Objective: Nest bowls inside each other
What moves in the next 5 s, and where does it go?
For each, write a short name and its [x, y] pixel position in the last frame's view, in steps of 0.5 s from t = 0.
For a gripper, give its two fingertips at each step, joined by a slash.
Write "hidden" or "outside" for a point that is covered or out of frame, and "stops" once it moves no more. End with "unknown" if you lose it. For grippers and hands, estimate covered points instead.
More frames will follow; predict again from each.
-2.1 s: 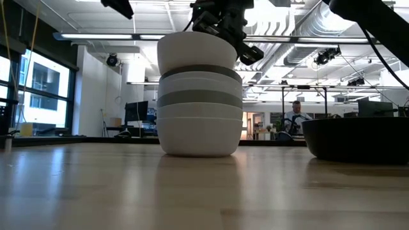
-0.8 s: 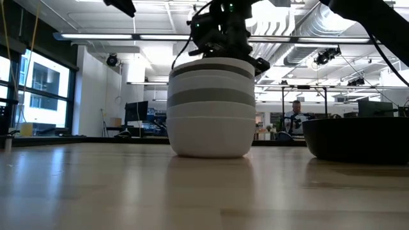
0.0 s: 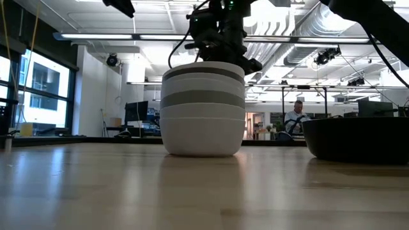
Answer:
robot's left gripper: [133, 17]/[134, 14] [133, 17]/[134, 13] [135, 21]/[135, 16] [137, 23]/[137, 19] [137, 23]/[137, 19] [136, 24]/[136, 20] [132, 24]/[132, 20] [130, 20]/[130, 15] [130, 19]/[130, 15] [136, 16]/[136, 12] [141, 12]/[143, 8]
robot's right gripper: [227, 87]/[235, 91] [232, 88]/[234, 89] [229, 87]/[233, 90] [222, 76]/[227, 79] [225, 80]/[225, 80] [223, 79]/[223, 79] [224, 81]/[224, 81] [226, 87]/[226, 87] [221, 79]/[221, 79] [218, 39]/[218, 39] [238, 7]/[238, 7]

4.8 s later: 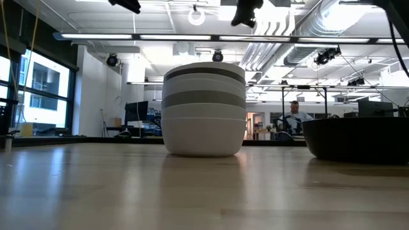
robot's left gripper: [139, 13]/[140, 9] [146, 4]/outside outside outside outside outside [173, 11]/[170, 5] [174, 13]/[173, 6] [173, 17]/[173, 9] [171, 19]/[171, 11] [165, 22]/[164, 14]
robot's right gripper: [232, 26]/[232, 26] outside outside outside [326, 24]/[326, 24] [364, 69]/[364, 69] [351, 77]/[351, 77] [352, 74]/[352, 74] [353, 84]/[351, 85] [338, 94]/[337, 98] [339, 123]/[338, 126]

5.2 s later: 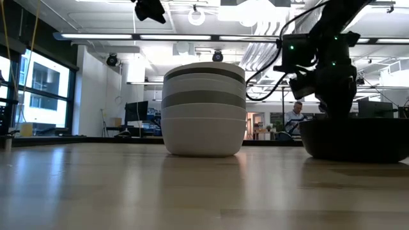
black bowl: [356, 141] [356, 141] [356, 141] [356, 141] [347, 140] [323, 119] [289, 72] [254, 36] [228, 37] [213, 43] [205, 55]
robot's left gripper: [164, 23]/[163, 15] [164, 24]/[163, 16] [163, 24]/[162, 16] [162, 25]/[161, 17] [162, 25]/[161, 17] [161, 25]/[161, 17] [161, 25]/[161, 17] [162, 25]/[160, 17] [134, 37]/[133, 32] [116, 28]/[118, 23] [118, 25]/[119, 20]
robot's right gripper: [337, 134]/[337, 137] [324, 118]/[324, 121] [327, 121]/[326, 123] [331, 123]/[329, 126] [333, 139]/[331, 140] [324, 133]/[324, 133] [296, 82]/[296, 82] [273, 49]/[273, 49] [243, 58]/[243, 58] [231, 65]/[231, 65] [226, 76]/[226, 76]

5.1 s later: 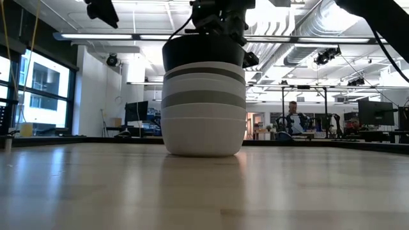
white bowl: [204, 84] [210, 84] [206, 74] [203, 74] stops
black bowl: [203, 58] [209, 66] [208, 70] [204, 70] stops
robot's left gripper: [117, 27]/[118, 22] [111, 49]/[111, 42] [112, 34]/[112, 27] [112, 30]/[112, 23] [120, 15]/[116, 5] [127, 5]/outside [118, 10]/[122, 4] [121, 25]/[129, 24] [142, 41]/[149, 37] [188, 26]/[192, 19] [206, 0]/outside
robot's right gripper: [226, 78]/[226, 78] [232, 80]/[232, 80] [231, 92]/[231, 92] [221, 83]/[227, 87] [215, 52]/[224, 63] outside/[196, 3] outside outside outside outside outside

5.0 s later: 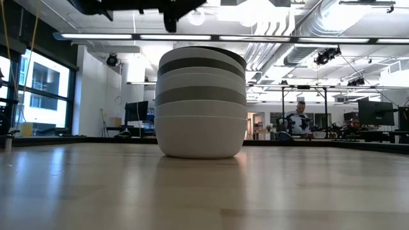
robot's left gripper: [206, 0]/outside outside outside outside outside outside outside outside [105, 28]/[98, 18] [104, 47]/[96, 39] [99, 44]/[86, 35]

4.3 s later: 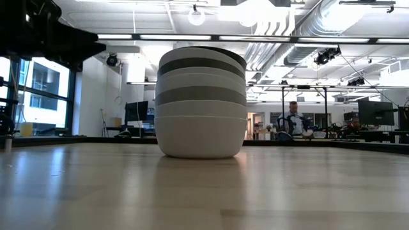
robot's left gripper: [106, 46]/[98, 38] [99, 44]/[86, 35] stops
robot's right gripper: outside outside outside outside outside outside outside [314, 5]/[317, 14] [314, 11]/[317, 19] [317, 24]/[321, 30] [304, 46]/[307, 50]

